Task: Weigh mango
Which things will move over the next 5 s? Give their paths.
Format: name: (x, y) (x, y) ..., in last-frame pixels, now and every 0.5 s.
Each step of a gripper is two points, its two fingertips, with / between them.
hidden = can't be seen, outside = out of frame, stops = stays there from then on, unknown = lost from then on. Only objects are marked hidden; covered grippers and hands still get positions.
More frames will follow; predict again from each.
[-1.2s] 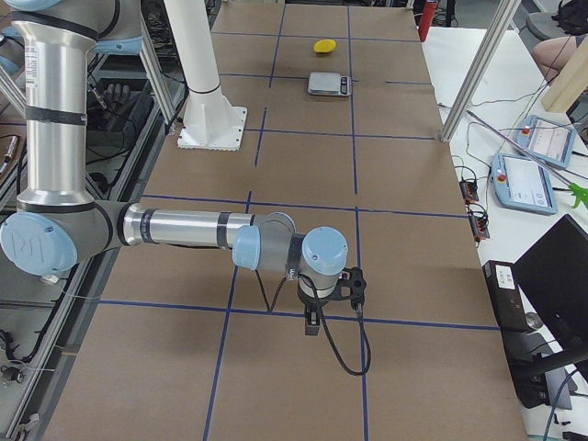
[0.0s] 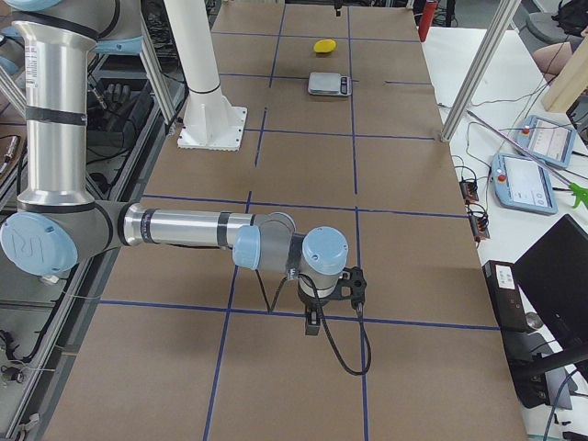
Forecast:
yellow mango: (324, 46) (324, 46) (324, 46) (325, 45) (325, 44) (330, 54) (335, 65) (337, 71) stops
right gripper: (338, 16)/(338, 11) (334, 29)/(334, 24) (331, 42)/(331, 36) (328, 45)/(328, 39) (326, 48)/(326, 43) (330, 59)/(330, 53) (335, 71)/(335, 65) (339, 72)/(339, 65) (342, 66)/(342, 60) outside outside

